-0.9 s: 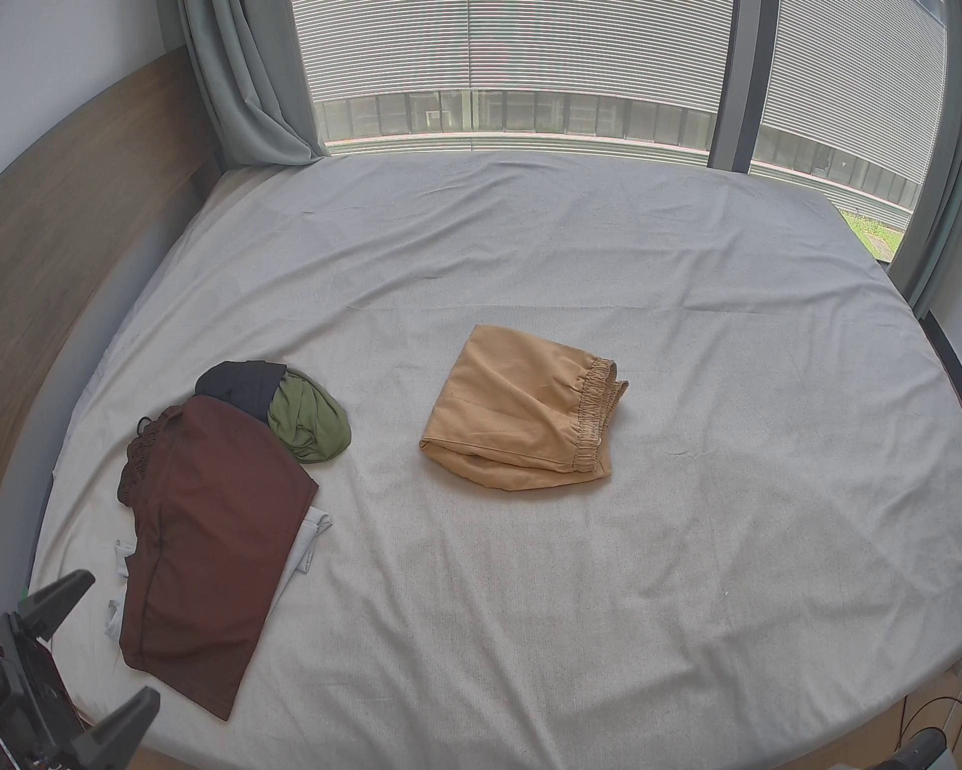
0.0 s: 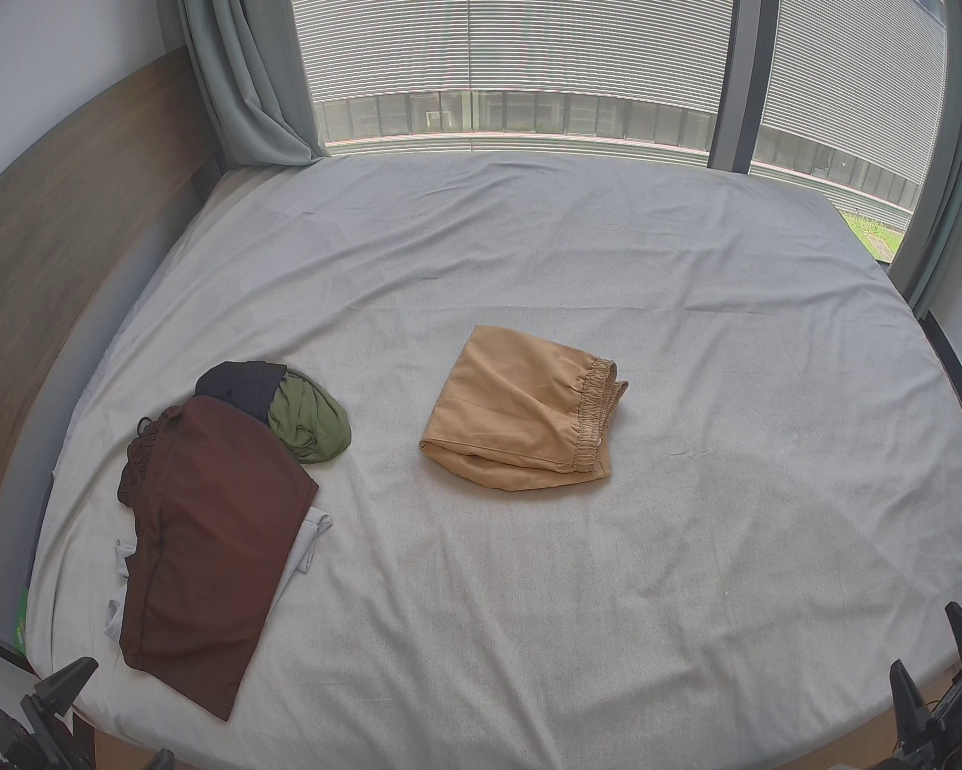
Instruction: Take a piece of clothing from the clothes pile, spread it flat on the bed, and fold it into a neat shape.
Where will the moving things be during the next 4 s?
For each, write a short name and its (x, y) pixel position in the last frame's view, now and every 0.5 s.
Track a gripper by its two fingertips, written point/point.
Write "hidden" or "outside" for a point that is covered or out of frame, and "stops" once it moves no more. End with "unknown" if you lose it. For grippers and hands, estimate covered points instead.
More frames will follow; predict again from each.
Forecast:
robot's left gripper: (95, 661)/(165, 748) (73, 646)/(143, 713) (53, 639)/(125, 695) (76, 654)/(151, 734) (39, 643)/(108, 680) stops
robot's right gripper: (897, 661)/(949, 605) (922, 629)/outside (926, 624)/outside (916, 635)/outside (909, 642)/outside (913, 638)/outside (906, 646)/(957, 605) (898, 653)/(949, 616) (898, 653)/(949, 616)

